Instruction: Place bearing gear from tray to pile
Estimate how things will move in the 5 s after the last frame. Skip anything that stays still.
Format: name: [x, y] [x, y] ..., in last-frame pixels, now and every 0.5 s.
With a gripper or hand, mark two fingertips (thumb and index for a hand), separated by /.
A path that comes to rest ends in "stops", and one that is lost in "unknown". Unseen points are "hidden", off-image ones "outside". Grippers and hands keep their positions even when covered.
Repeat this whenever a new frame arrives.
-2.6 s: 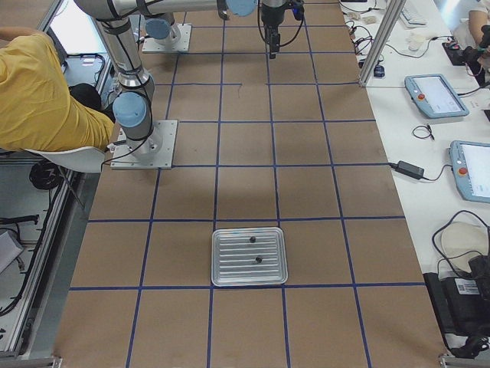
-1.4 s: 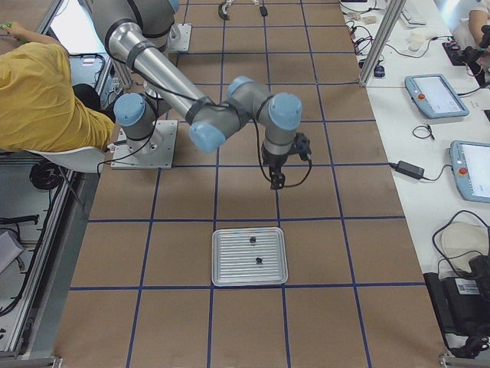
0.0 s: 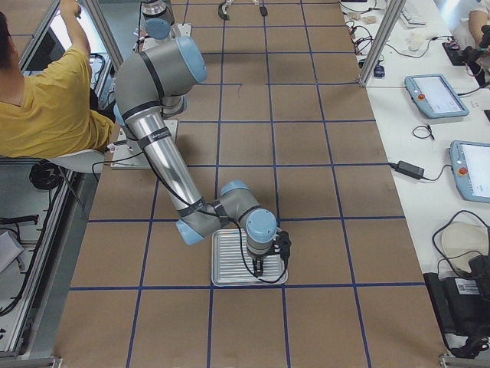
small black bearing gear: hidden hidden hidden hidden [288, 191] [278, 143] [269, 113] [260, 95] [252, 77] hidden hidden
human hand on the left: [78, 13]/[79, 7] outside outside outside [107, 71]/[112, 70] [93, 62]/[96, 58] [82, 53]/[83, 47] [74, 44]/[72, 37] [66, 35]/[61, 27] outside outside
robot's left gripper: outside outside outside outside outside outside outside outside outside [254, 8]/[257, 17] [255, 36]/[259, 46]
robot's right gripper: [257, 248]/[257, 271] [257, 250]/[258, 269] [257, 256]/[257, 263] [263, 247]/[264, 250] [279, 182]/[281, 185] [273, 120]/[274, 122] [254, 75]/[255, 77] [248, 73]/[249, 75] [261, 72]/[268, 83] [266, 105]/[276, 120] [252, 163]/[266, 181]

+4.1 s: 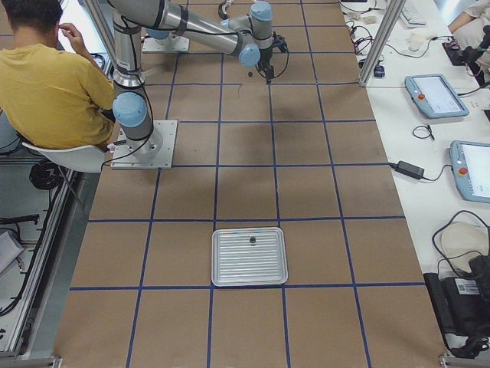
small black bearing gear: [250, 74] hidden hidden [250, 74] [250, 74] [252, 70] [258, 58] [261, 51] hidden hidden hidden
robot's left gripper: outside [254, 12]/[256, 22] [255, 40]/[259, 50] [252, 57]/[255, 69] [250, 65]/[253, 77] [250, 69]/[251, 76] [253, 68]/[254, 70] [264, 29]/[264, 30] outside/[257, 1] outside outside
robot's right gripper: [263, 74]/[271, 86] [265, 112]/[276, 127] [250, 174]/[264, 192] [240, 223]/[256, 241] [244, 230]/[261, 246] [245, 231]/[261, 247] [247, 234]/[264, 250] [247, 235]/[263, 251] [248, 240]/[257, 249] [250, 242]/[255, 247] [260, 225]/[265, 230]

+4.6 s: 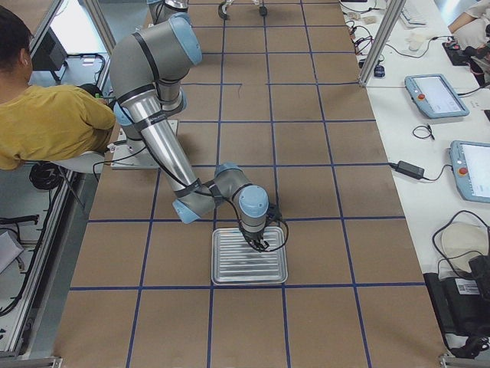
small black bearing gear: hidden hidden hidden [269, 84] [262, 81] [255, 79] stops
human hand on the left: outside outside outside outside outside [94, 98]/[90, 96] [98, 99]/[94, 97] [102, 100]/[98, 99] [105, 96]/[102, 95] [101, 96]/[98, 95] [94, 98]/[91, 97]
robot's left gripper: outside outside outside/[246, 3] outside/[250, 5] outside/[263, 3] [273, 1]/[275, 10] [277, 25]/[278, 35] [265, 53]/[266, 63] [256, 65]/[257, 76] [254, 71]/[254, 81] [253, 77]/[253, 80]
robot's right gripper: [251, 241]/[256, 247] [267, 211]/[271, 216] [285, 141]/[287, 146] [268, 82]/[268, 86] [252, 73]/[252, 77] [261, 73]/[262, 81] [275, 78]/[279, 93] [269, 70]/[274, 85] [259, 49]/[261, 64] [266, 53]/[269, 68] [271, 56]/[274, 71]

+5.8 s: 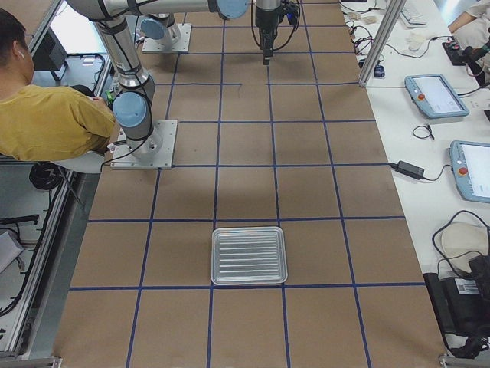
robot's left gripper: [268, 42]/[268, 45] [266, 5]/[266, 7] outside/[253, 1] [248, 3]/[249, 5] [246, 3]/[247, 5] [245, 1]/[246, 6] outside/[250, 1] outside outside outside outside
robot's right gripper: [264, 51]/[267, 65] [254, 50]/[256, 64] [256, 41]/[259, 56] [252, 38]/[255, 54] [254, 42]/[256, 58] [263, 42]/[266, 57] [267, 42]/[271, 57] stops

